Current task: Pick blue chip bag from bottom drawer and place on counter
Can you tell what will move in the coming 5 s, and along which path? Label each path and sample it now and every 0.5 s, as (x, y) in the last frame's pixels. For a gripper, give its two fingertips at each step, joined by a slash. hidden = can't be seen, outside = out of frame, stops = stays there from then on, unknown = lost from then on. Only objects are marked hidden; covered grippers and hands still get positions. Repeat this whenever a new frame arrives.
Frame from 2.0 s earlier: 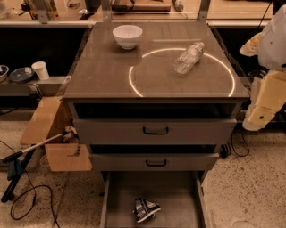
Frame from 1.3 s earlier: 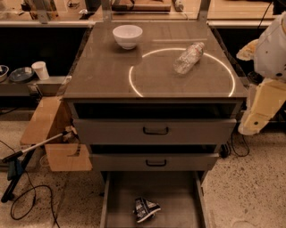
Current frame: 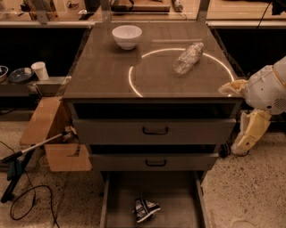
robot gripper with yellow fingers: (219, 90)/(234, 151) (216, 92)/(231, 151) (216, 92)/(231, 151) (227, 100)/(238, 158) (236, 111)/(246, 167) (238, 116)/(247, 171) (234, 125)/(240, 179) (226, 131)/(231, 184) (217, 140)/(221, 191) (210, 143)/(211, 195) (206, 145)/(205, 196)

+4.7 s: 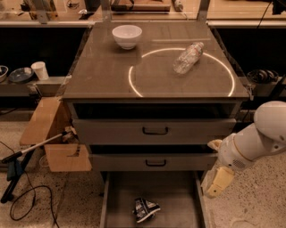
robot gripper with yellow fingers: (208, 144)/(207, 195) (206, 145)/(203, 196) (201, 146)/(197, 196) (194, 146)/(189, 196) (184, 147)/(178, 194) (184, 154)/(178, 199) (184, 162)/(177, 203) (185, 165)/(178, 205) (186, 171)/(178, 209) (186, 175)/(176, 212) (185, 176)/(174, 214)

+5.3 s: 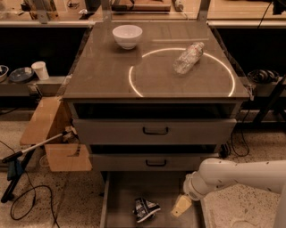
robot gripper with yellow fingers: (185, 177)/(173, 215) (177, 177)/(165, 216) (175, 178)/(164, 217) (171, 178)/(159, 217) (166, 179)/(154, 216) (162, 179)/(150, 214) (159, 180)/(148, 213) (158, 185)/(146, 217) (157, 187)/(146, 220) (157, 190)/(144, 221) (155, 192)/(142, 222)

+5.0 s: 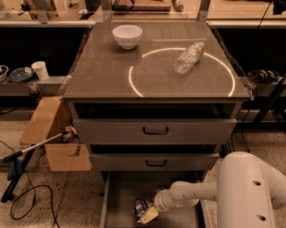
blue chip bag: (146, 210) (145, 210) (145, 209) (143, 208) (142, 208) (143, 207) (145, 206) (148, 205) (150, 204) (153, 204) (154, 204)
robot gripper with yellow fingers: (155, 192)/(142, 222) (151, 194)/(139, 221) (150, 195)/(139, 220) (146, 201)/(140, 214) (144, 205)/(141, 210) (146, 204)/(144, 208) (148, 203)/(146, 207) (152, 202)/(149, 206) (155, 200)/(152, 205) (158, 201)/(156, 205) (160, 200)/(157, 205)

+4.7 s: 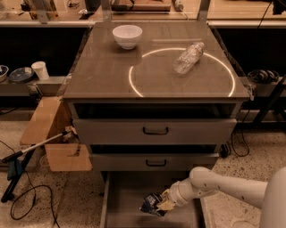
blue chip bag: (154, 205) (154, 203) (157, 201) (160, 197) (163, 193) (165, 188) (167, 183) (168, 178) (168, 174) (167, 170) (168, 163)
robot gripper with yellow fingers: (160, 201)/(157, 206) (160, 200)/(158, 204) (163, 196)/(160, 201) (166, 193)/(163, 198) (169, 189)/(166, 194) (172, 184)/(168, 189) (174, 178)/(171, 184) (175, 173)/(172, 180) (175, 170)/(172, 177) (175, 166)/(172, 173) (176, 159)/(173, 166)

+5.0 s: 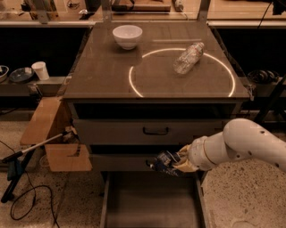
blue chip bag: (168, 163) (168, 159) (170, 153) (172, 145) (176, 132) (178, 122) (177, 113) (175, 104) (175, 90) (174, 85) (170, 75)
robot gripper with yellow fingers: (176, 159)/(173, 166) (177, 154)/(174, 162) (179, 149)/(176, 157) (183, 140)/(180, 149) (188, 127)/(185, 136) (191, 118)/(188, 128) (191, 108)/(188, 119) (189, 100)/(186, 110) (188, 85)/(185, 97) (187, 80)/(185, 91) (183, 70)/(180, 81)

